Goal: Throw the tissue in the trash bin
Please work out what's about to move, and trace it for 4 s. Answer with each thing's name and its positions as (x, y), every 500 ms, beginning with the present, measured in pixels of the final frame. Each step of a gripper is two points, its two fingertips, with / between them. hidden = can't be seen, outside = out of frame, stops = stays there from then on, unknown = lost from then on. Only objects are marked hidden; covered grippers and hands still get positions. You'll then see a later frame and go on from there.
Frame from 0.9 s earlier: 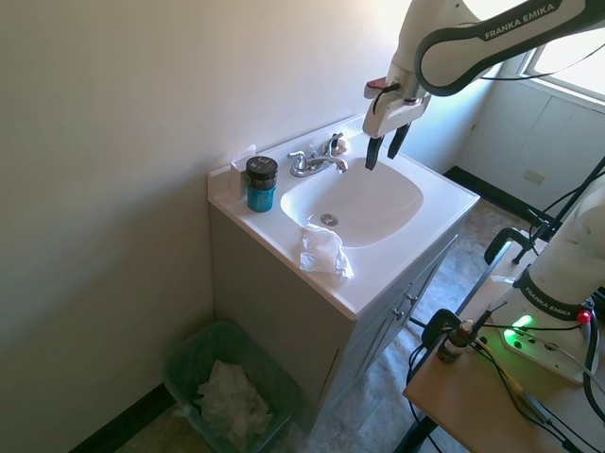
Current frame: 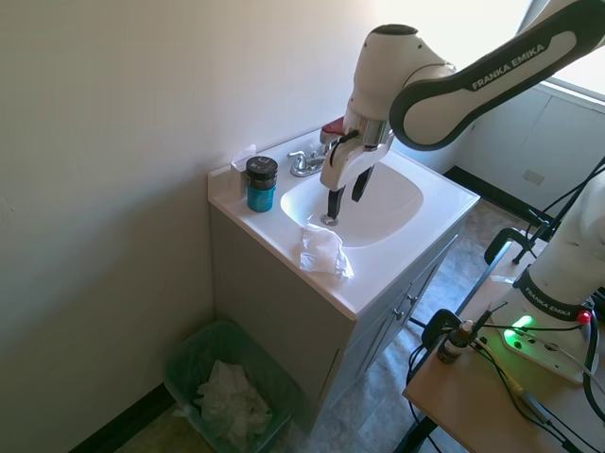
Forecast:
crumpled white tissue: (324, 252) (324, 252) (324, 253) (324, 254) (319, 255) (313, 252) (285, 262) (255, 295) (242, 314)
gripper: (355, 198)/(334, 214) (346, 229)/(325, 246) (345, 239)/(324, 257) (339, 242)/(321, 258) (333, 244)/(325, 251) (324, 240)/(324, 240) (301, 233)/(301, 233) (261, 275)/(261, 275) (246, 298)/(246, 298)

